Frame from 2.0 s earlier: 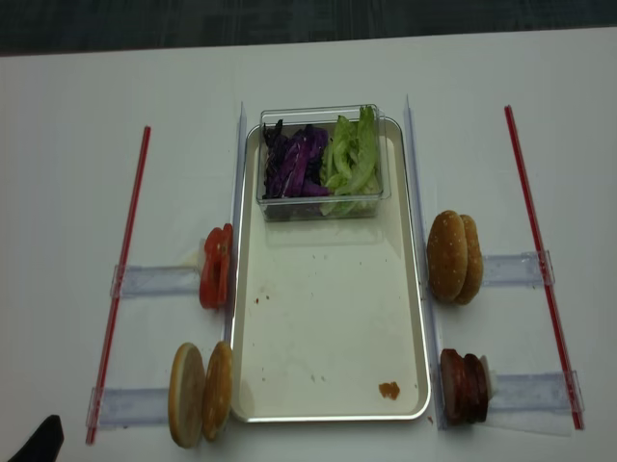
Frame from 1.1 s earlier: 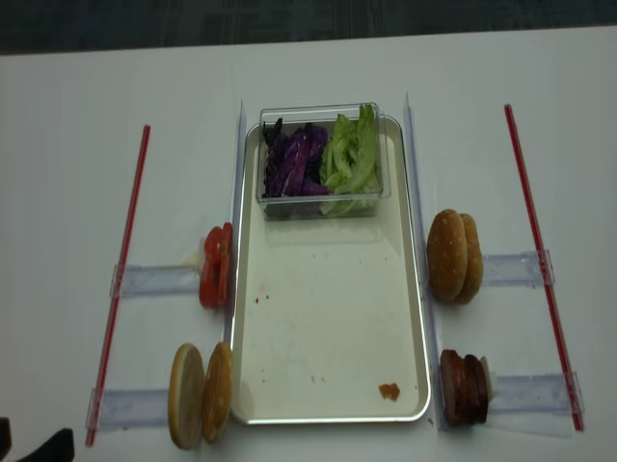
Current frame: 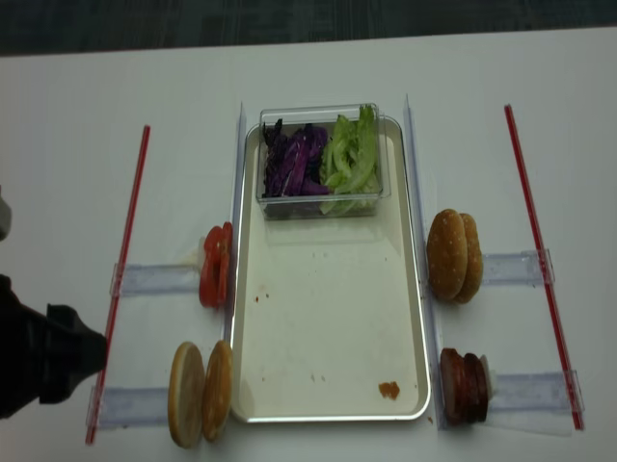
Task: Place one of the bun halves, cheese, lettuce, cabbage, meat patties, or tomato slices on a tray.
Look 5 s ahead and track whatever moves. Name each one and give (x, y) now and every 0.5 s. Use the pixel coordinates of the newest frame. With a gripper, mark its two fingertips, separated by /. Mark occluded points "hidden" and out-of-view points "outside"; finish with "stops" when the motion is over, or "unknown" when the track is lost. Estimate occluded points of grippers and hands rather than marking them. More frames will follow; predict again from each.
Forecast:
plain bun half: (217, 390) (217, 390) (217, 390) (217, 390) (217, 390) (217, 390) (217, 390) (217, 390) (209, 392) (201, 392) (207, 377)
black robot gripper: (64, 397)/(6, 409) (81, 402)/(21, 416) (121, 403)/(62, 413) (161, 404)/(102, 410) (206, 408)/(150, 412) (237, 399)/(187, 397) (246, 385)/(199, 382) (245, 392)/(202, 386) (225, 396)/(198, 391) (209, 398)/(191, 394) (213, 384)/(194, 382)

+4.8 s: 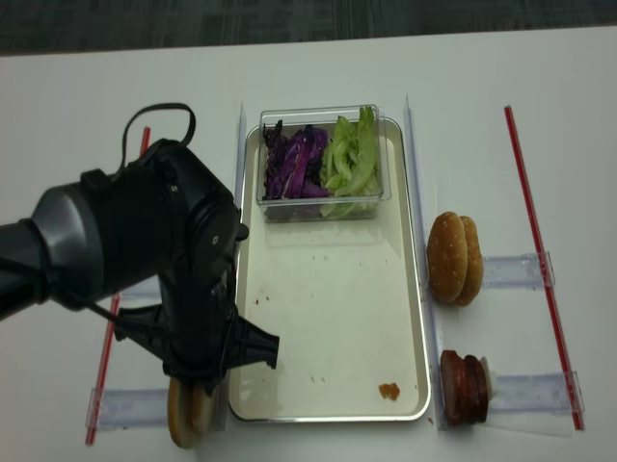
plain bun half: (202, 385) (215, 366) (237, 364) (278, 362) (309, 334) (328, 325) (333, 324) (333, 323) (334, 328) (342, 338) (347, 342)
black robot gripper: (210, 393)/(191, 389) (218, 372)/(199, 371) (235, 371)/(216, 368) (273, 369)/(256, 371) (300, 341)/(285, 347) (318, 330)/(303, 338) (322, 328)/(308, 337) (323, 327)/(308, 337) (326, 324)/(307, 336) (331, 318)/(308, 334) (334, 307)/(310, 324)

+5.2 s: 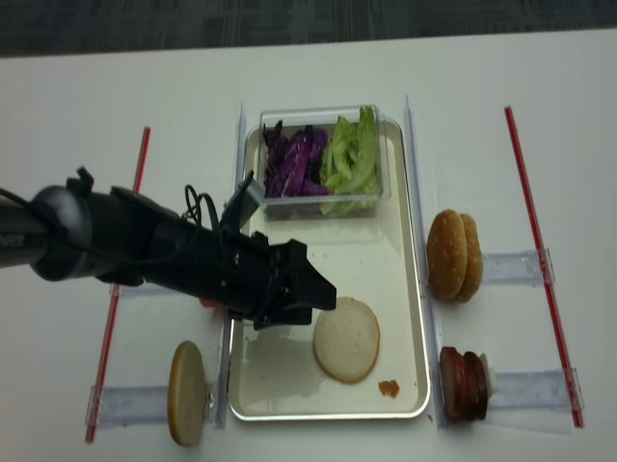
black robot gripper: (335, 301)/(310, 318) (326, 305)/(298, 318) (286, 291)/(249, 298) (239, 276)/(196, 276) (177, 257)/(129, 253) (106, 278)/(55, 283) (81, 277)/(9, 290) (37, 305)/(2, 308) (32, 342)/(0, 343) (37, 396)/(0, 392) (41, 415)/(0, 408)

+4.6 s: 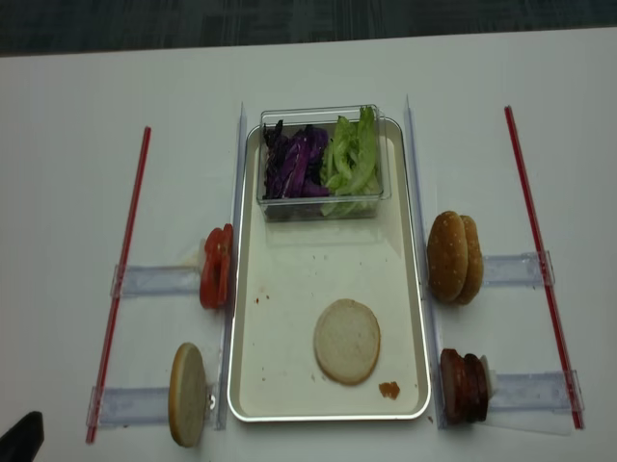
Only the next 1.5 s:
black robot gripper: (38, 413)/(0, 406) (42, 416)/(0, 409) (46, 419)/(0, 411) (50, 421)/(0, 414)

